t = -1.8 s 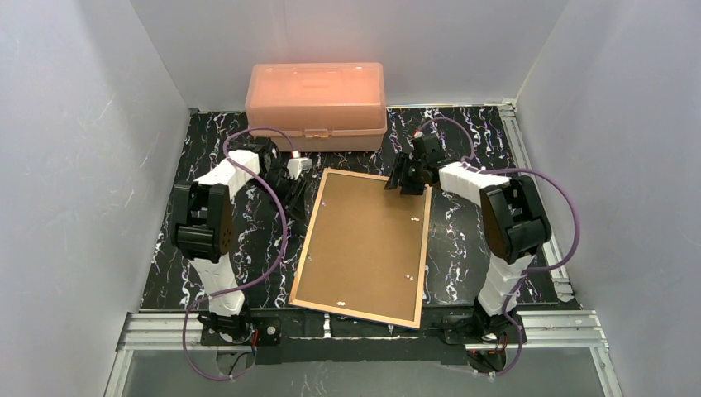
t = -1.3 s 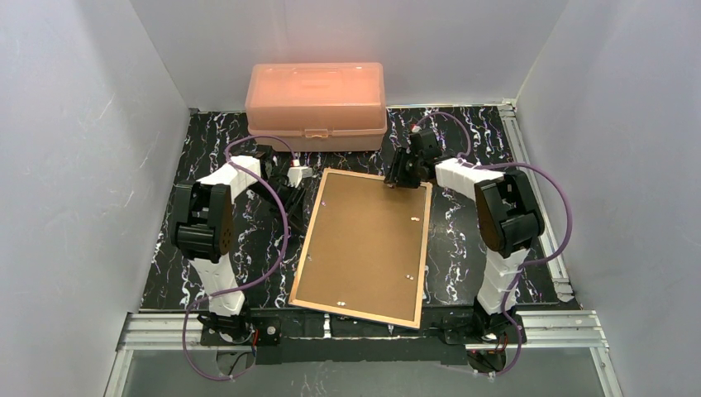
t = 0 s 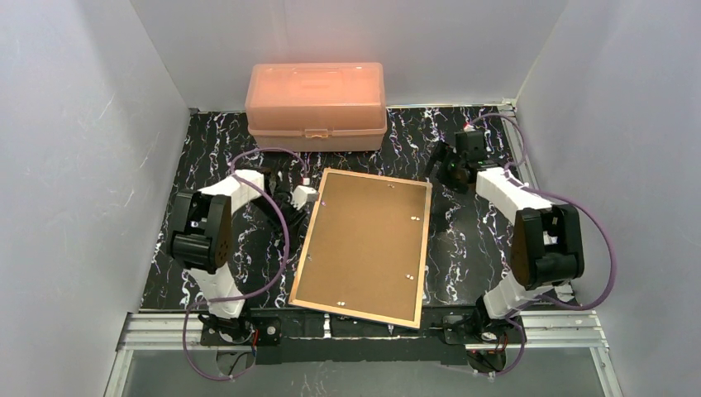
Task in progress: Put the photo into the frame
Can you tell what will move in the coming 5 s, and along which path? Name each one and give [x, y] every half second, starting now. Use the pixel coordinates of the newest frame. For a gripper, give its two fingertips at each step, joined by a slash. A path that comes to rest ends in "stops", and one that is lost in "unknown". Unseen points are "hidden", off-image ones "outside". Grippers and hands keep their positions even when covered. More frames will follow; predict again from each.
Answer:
wooden picture frame: [367, 245] [356, 248] [331, 244] [319, 241] [319, 241] [326, 239] [336, 235] [349, 247] stops
robot's left gripper: [291, 242]/[296, 246] [292, 258]/[294, 263] [287, 267]/[288, 272] [275, 203]/[280, 209] [256, 190]/[263, 192] [258, 197]/[262, 198] [255, 227]/[258, 229] [267, 227]/[271, 228] [276, 226]/[287, 227] stops
robot's right gripper: [421, 175]/[445, 187] [400, 186]/[422, 196] [334, 178]/[357, 181] [373, 183]/[399, 187] [384, 260]/[408, 271] [379, 251]/[401, 265] [392, 205]/[414, 218] [394, 183]/[417, 192] [329, 189]/[350, 196] [299, 196]/[316, 204] [283, 207]/[299, 214]

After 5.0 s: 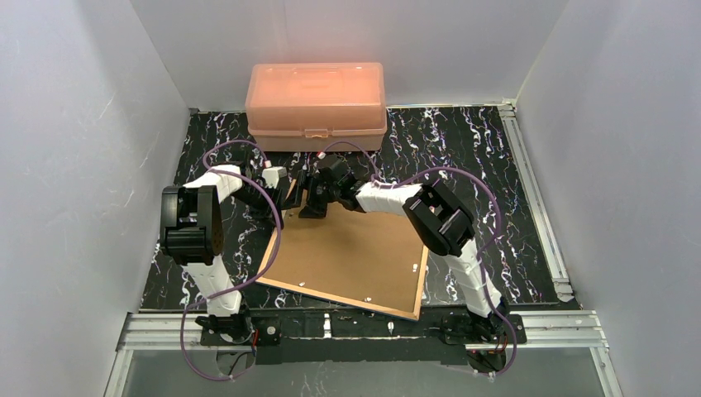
robot's right gripper: [283, 207]/[299, 214] [280, 207]/[295, 215] [277, 212]/[292, 221] [288, 200]/[302, 210] [288, 197]/[302, 207] [284, 200]/[298, 212] [288, 209]/[294, 213] [294, 214]/[295, 214] stops

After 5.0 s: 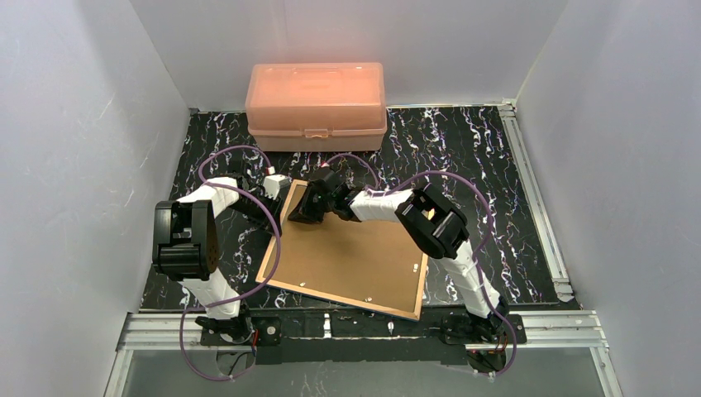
robot's left gripper: [276, 233]/[280, 235] [276, 233]/[281, 235] [276, 233]/[280, 235] [276, 233]/[280, 235] [276, 233]/[280, 235] [276, 232]/[280, 235] [276, 233]/[280, 235] [274, 235]/[278, 236] [271, 229]/[276, 231] [259, 231]/[261, 232] [266, 242]/[268, 244]
robot's right gripper: [291, 216]/[291, 216] [290, 217]/[290, 218] [293, 214]/[294, 215] [296, 210]/[297, 211] [293, 211]/[294, 212] [290, 213]/[291, 213] [287, 212]/[288, 212] [301, 198]/[309, 201] [387, 188]/[403, 195] [410, 221]/[434, 235] [393, 190]/[414, 204]

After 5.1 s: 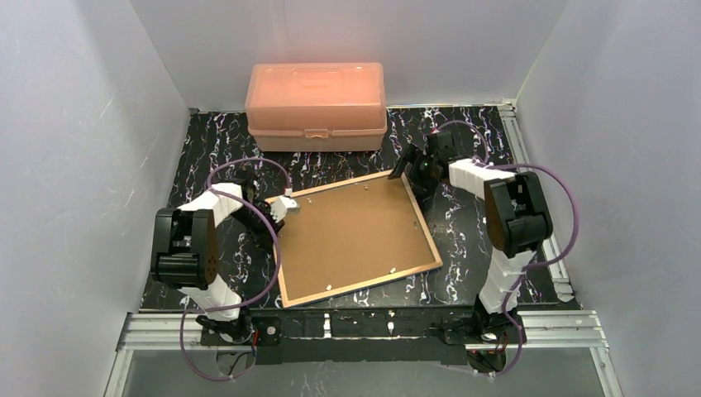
robot's left gripper: [271, 249]/[272, 251] [268, 230]/[270, 233] [274, 199]/[278, 201] [280, 206]/[281, 207] [278, 229]/[279, 230] [277, 230]/[278, 232] [281, 245]/[282, 246] [282, 251]/[283, 252] [289, 248]/[291, 249] stops
robot's right gripper: [389, 178]/[410, 190] [381, 169]/[402, 175] [335, 206]/[339, 206] [319, 206]/[323, 206] [390, 200]/[414, 209] [411, 262]/[438, 273] [401, 225]/[425, 237] [395, 209]/[418, 216] [332, 237]/[337, 237] [302, 253]/[306, 252] [303, 252]/[307, 251]

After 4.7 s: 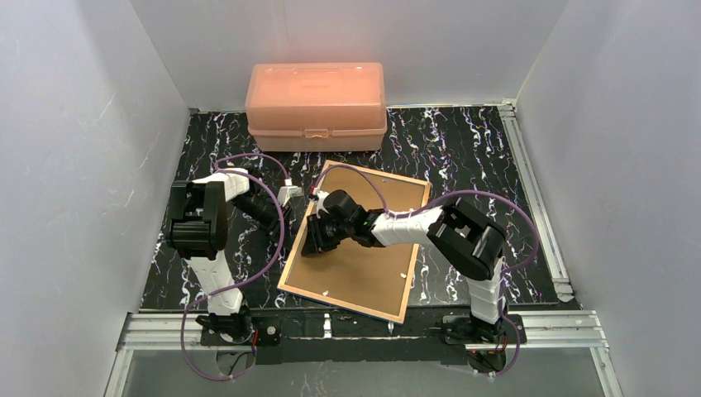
robot's left gripper: [290, 248]/[292, 249] [290, 248]/[291, 249] [292, 249]/[293, 250] [292, 249]/[293, 250] [292, 249]/[293, 250] [292, 249]/[293, 250] [293, 250]/[294, 251] [294, 250]/[295, 251] [294, 250]/[295, 251] [295, 228]/[297, 229] [307, 210]/[310, 210]
robot's right gripper: [302, 252]/[306, 251] [302, 251]/[306, 249] [303, 247]/[307, 246] [304, 242]/[308, 241] [300, 243]/[304, 242] [298, 243]/[303, 242] [300, 241]/[305, 240] [299, 241]/[304, 240] [298, 242]/[303, 241] [328, 201]/[338, 201] [330, 194]/[339, 195]

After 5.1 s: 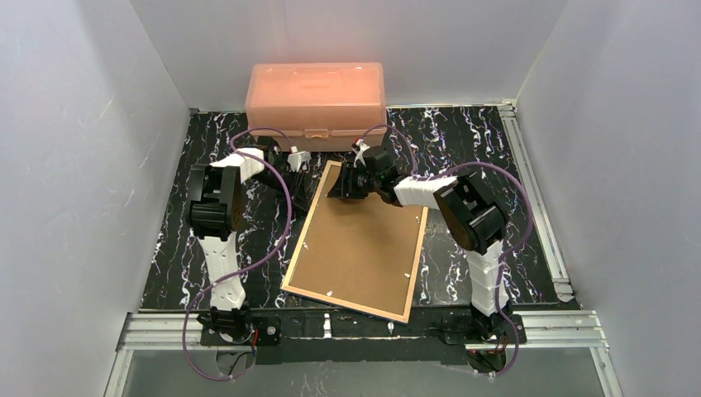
robot's right gripper: [329, 194]/[338, 195] [318, 200]/[327, 201] [320, 198]/[329, 199] [322, 193]/[331, 193] [320, 192]/[328, 192] stops

